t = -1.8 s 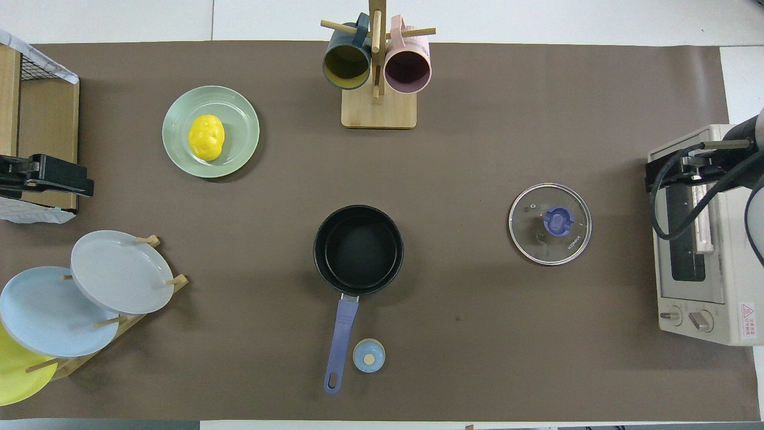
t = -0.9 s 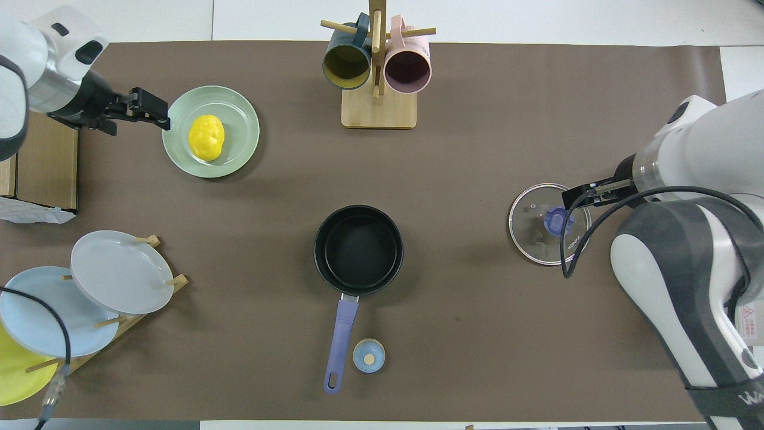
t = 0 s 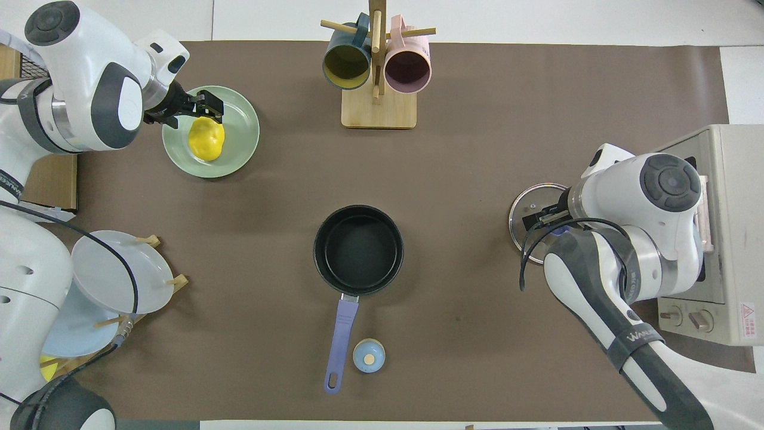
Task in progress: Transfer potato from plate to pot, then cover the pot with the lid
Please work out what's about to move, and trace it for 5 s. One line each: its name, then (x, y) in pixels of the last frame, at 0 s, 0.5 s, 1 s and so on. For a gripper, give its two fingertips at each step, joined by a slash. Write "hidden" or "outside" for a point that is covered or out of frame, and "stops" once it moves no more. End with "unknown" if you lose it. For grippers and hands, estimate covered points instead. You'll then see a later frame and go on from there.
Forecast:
yellow potato: (207, 137) (206, 138) (203, 138) (247, 166) (350, 228) (358, 253) (359, 262) stops
glass lid with blue knob: (549, 223) (549, 223) (550, 223) (547, 217) (539, 207) (535, 202) (535, 202) (534, 201) (532, 199) (525, 200) (412, 229)
robot's left gripper: (217, 116)/(176, 122) (221, 123)/(182, 128) (214, 124)/(187, 127) (228, 114)/(194, 121) (365, 204)/(333, 209) (373, 236)/(343, 239) (370, 246)/(341, 250) (377, 249)/(349, 253) (379, 244)/(340, 248) (330, 206)/(279, 214) (133, 180)/(71, 184)
robot's right gripper: (569, 206)/(528, 220) (570, 215)/(531, 228) (567, 217)/(539, 226) (566, 215)/(539, 225) (555, 198)/(527, 210) (551, 191)/(522, 203) (551, 192)/(523, 204) (552, 190)/(523, 202) (549, 189)/(520, 201) (508, 194)/(475, 204) (405, 237)/(369, 242)

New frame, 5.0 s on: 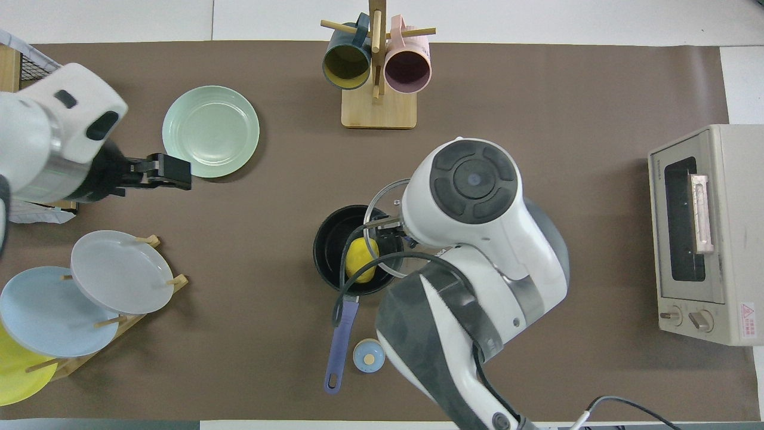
glass lid with blue knob: (413, 228) (383, 239) (355, 250) (358, 250) hidden hidden hidden (358, 250) stops
robot's left gripper: (144, 179)/(83, 184) (110, 190)/(47, 191) (106, 196)/(43, 197) (88, 190)/(21, 190) (82, 188)/(14, 187) (82, 189)/(14, 189) (86, 192)/(19, 196) (87, 194)/(19, 198) (85, 194)/(17, 198) (78, 195)/(9, 200) (66, 203)/outside
robot's right gripper: (414, 232)/(378, 237) (351, 260)/(316, 264) (362, 244)/(328, 246) (367, 246)/(334, 248) (368, 248)/(335, 250) (368, 250)/(335, 251) (378, 249)/(332, 250) (418, 212)/(364, 211) (597, 168)/(530, 170) (667, 189)/(601, 190) (687, 197)/(623, 197)

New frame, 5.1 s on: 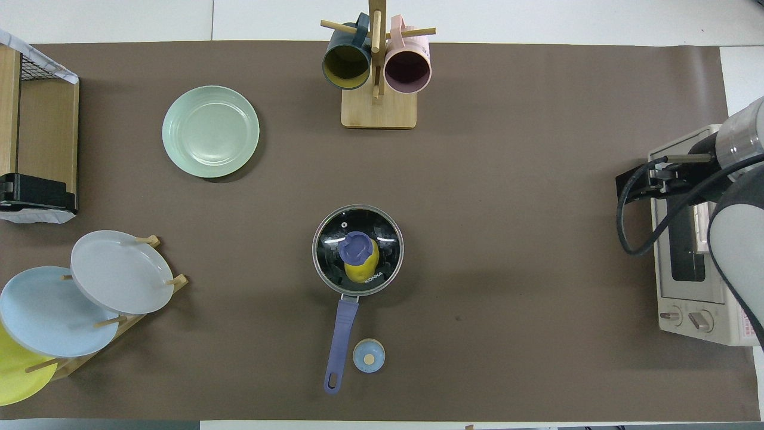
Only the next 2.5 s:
robot's left gripper: (71, 209)/outside (84, 217)/(15, 221) stops
robot's right gripper: (690, 198)/(625, 197) (689, 198)/(624, 197) (688, 198)/(623, 197) (696, 198)/(631, 196) (706, 198)/(643, 194) (703, 195)/(641, 197)

